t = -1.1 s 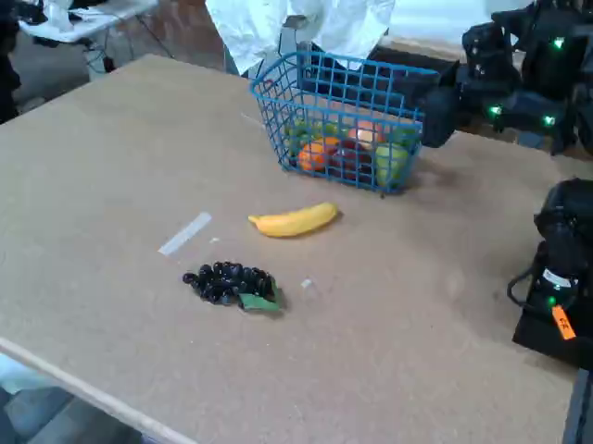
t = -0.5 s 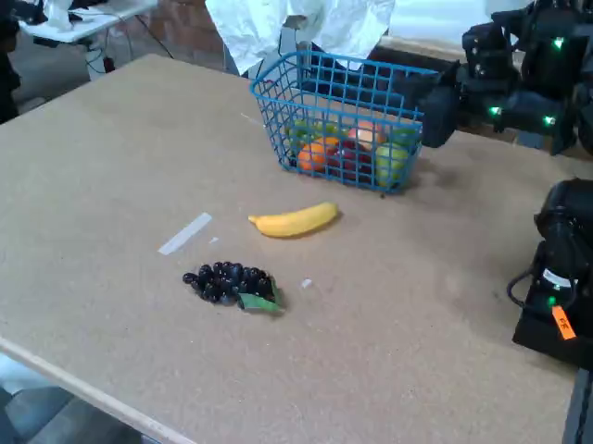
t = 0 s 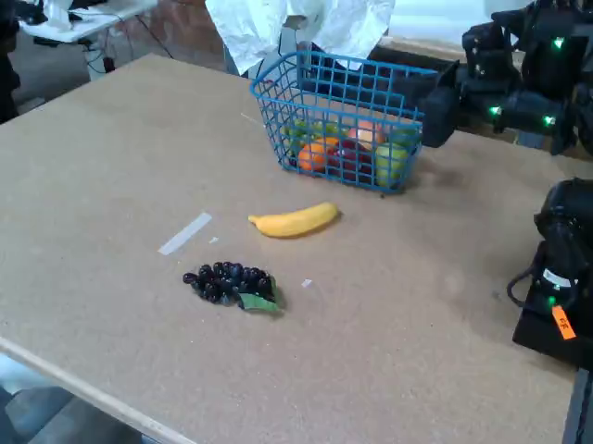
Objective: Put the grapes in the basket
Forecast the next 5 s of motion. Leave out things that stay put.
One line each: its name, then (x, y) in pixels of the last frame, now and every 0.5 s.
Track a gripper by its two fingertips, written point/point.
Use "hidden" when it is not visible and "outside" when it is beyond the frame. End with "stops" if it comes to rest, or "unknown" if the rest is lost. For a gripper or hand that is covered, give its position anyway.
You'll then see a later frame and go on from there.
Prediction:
dark grape bunch with green leaf: (233, 285) (233, 285) (233, 285) (233, 285) (233, 285) (232, 285) (230, 286) (228, 287) (222, 289) (193, 228) hidden
left gripper: (393, 87)/(395, 82) (391, 87)/(393, 82) (334, 89)/(337, 84) (289, 118)/(293, 110) (263, 189)/(267, 172) (245, 242)/(251, 219) (242, 268)/(247, 244) (239, 294)/(244, 269) (231, 302)/(236, 283) (202, 232)/(207, 218) (223, 133)/(230, 122)

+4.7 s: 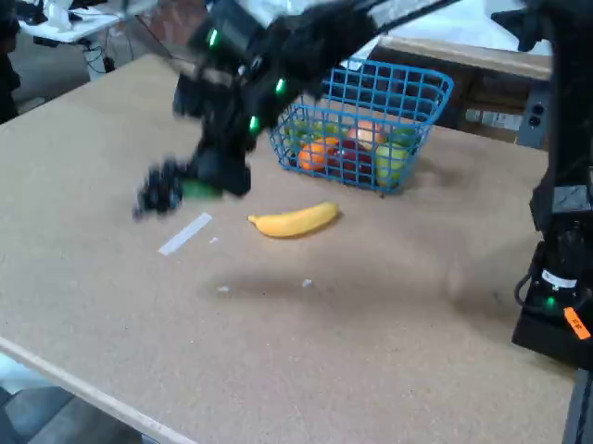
dark grape bunch with green leaf: (175, 187) hidden hidden (353, 13) (335, 64) (329, 86) (336, 115) (340, 133) stops
left gripper: (185, 186)/(190, 174) (249, 97)/(256, 88) (312, 8)/(322, 2) (341, 26)/(359, 20) (320, 76)/(340, 68) (313, 96)/(336, 87) (307, 93)/(348, 79) (302, 67)/(356, 50) (302, 40)/(358, 25) (303, 32)/(360, 17) (304, 27)/(360, 13)

